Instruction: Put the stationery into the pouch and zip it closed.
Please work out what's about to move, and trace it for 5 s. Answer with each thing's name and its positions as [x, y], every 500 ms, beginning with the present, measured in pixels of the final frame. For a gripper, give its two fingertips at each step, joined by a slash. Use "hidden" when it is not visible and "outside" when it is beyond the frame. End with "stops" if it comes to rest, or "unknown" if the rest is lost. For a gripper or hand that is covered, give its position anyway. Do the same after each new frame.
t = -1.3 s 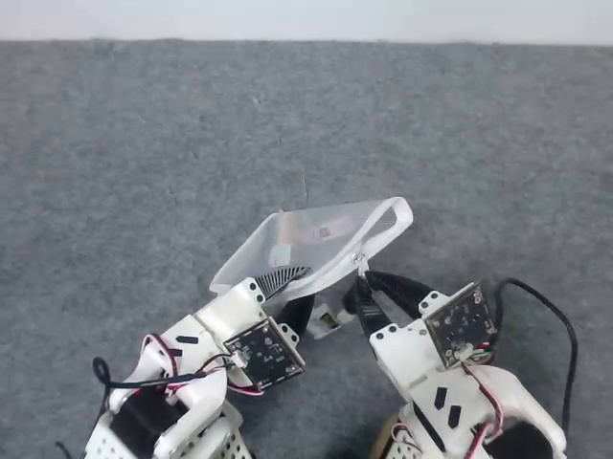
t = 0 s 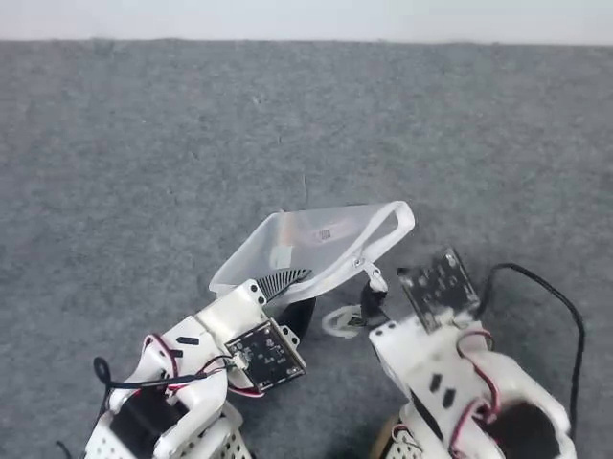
translucent zipper pouch: [315, 251] [315, 251] [315, 251] [312, 248] [309, 243] [306, 243] [305, 244] [304, 246] [301, 243] [296, 237] [304, 230]
green and white marker: [280, 253] [280, 253] [280, 253] [277, 251] [273, 248] [270, 247] [269, 246] [268, 246] hidden hidden hidden
left gripper: [312, 271]/[317, 276] [312, 271]/[317, 276] [312, 271]/[317, 276] [313, 270]/[317, 275] [314, 269]/[318, 274] [312, 267]/[316, 272] [311, 267]/[316, 272] [310, 268]/[315, 273] [295, 257]/[312, 268] [272, 236]/[309, 260] [253, 225]/[311, 251]
right gripper: [370, 281]/[376, 280] [361, 275]/[369, 273] [365, 267]/[373, 264] [380, 250]/[388, 246] [398, 231]/[405, 227] [413, 211]/[421, 208] [422, 202]/[429, 200] [433, 208]/[440, 206] [430, 220]/[438, 218] [417, 234]/[423, 230] [398, 248]/[430, 240]

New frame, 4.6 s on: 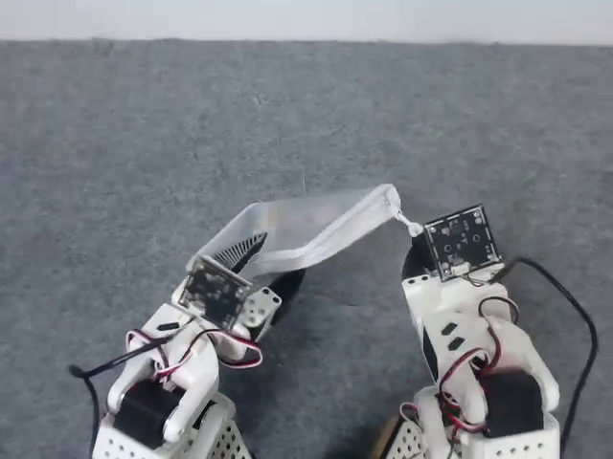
translucent zipper pouch: [295, 235] [306, 229] [357, 253] stops
left gripper: [267, 232]/[308, 258] [249, 224]/[311, 249] [244, 225]/[307, 245] [239, 223]/[294, 238] [239, 221]/[246, 224] [237, 220]/[242, 222] [213, 219]/[220, 220] [200, 240]/[207, 241] [188, 267]/[196, 268] [186, 275]/[193, 276] [186, 275]/[193, 276]
right gripper: [414, 236]/[420, 232] [394, 251]/[433, 242] [389, 250]/[431, 241] [388, 254]/[427, 245] [387, 254]/[397, 253] [389, 257]/[396, 256] [380, 261]/[387, 259] [377, 279]/[384, 277] [375, 301]/[382, 299] [383, 310]/[390, 307] [387, 312]/[394, 309]

